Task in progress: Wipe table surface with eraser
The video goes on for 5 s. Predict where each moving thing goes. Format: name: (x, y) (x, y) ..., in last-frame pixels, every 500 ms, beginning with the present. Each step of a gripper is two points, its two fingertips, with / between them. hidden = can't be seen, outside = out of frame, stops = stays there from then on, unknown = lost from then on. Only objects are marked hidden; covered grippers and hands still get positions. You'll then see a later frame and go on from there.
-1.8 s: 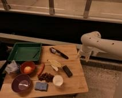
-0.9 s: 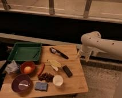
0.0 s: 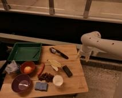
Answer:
black rectangular eraser: (67, 71) (67, 71) (67, 71) (67, 71) (67, 71) (67, 71) (67, 71) (68, 71) (71, 69) (72, 67) (70, 63)
robot's right gripper: (78, 58)/(88, 60) (74, 59)/(85, 59) (67, 65)/(77, 62) (67, 65)/(77, 62) (67, 68)/(76, 66) (66, 70)/(75, 68) (64, 72)/(73, 69) (66, 73)/(70, 72) (69, 72)/(72, 71) (73, 67)/(75, 67) (70, 65)/(72, 64)

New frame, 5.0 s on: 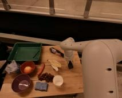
black rectangular eraser: (70, 63) (71, 70) (76, 69) (72, 67) (71, 67) (76, 70) (72, 68) (68, 67) (71, 68) (73, 68) (69, 67)
robot's right gripper: (70, 65)/(72, 64) (70, 71)/(73, 70) (76, 71)/(79, 70) (73, 67)/(76, 67) (69, 68)/(71, 68) (75, 72)/(78, 71) (75, 69)/(78, 68) (68, 68)/(70, 67) (69, 71)/(72, 70) (74, 69)/(77, 68) (68, 67)/(71, 66)

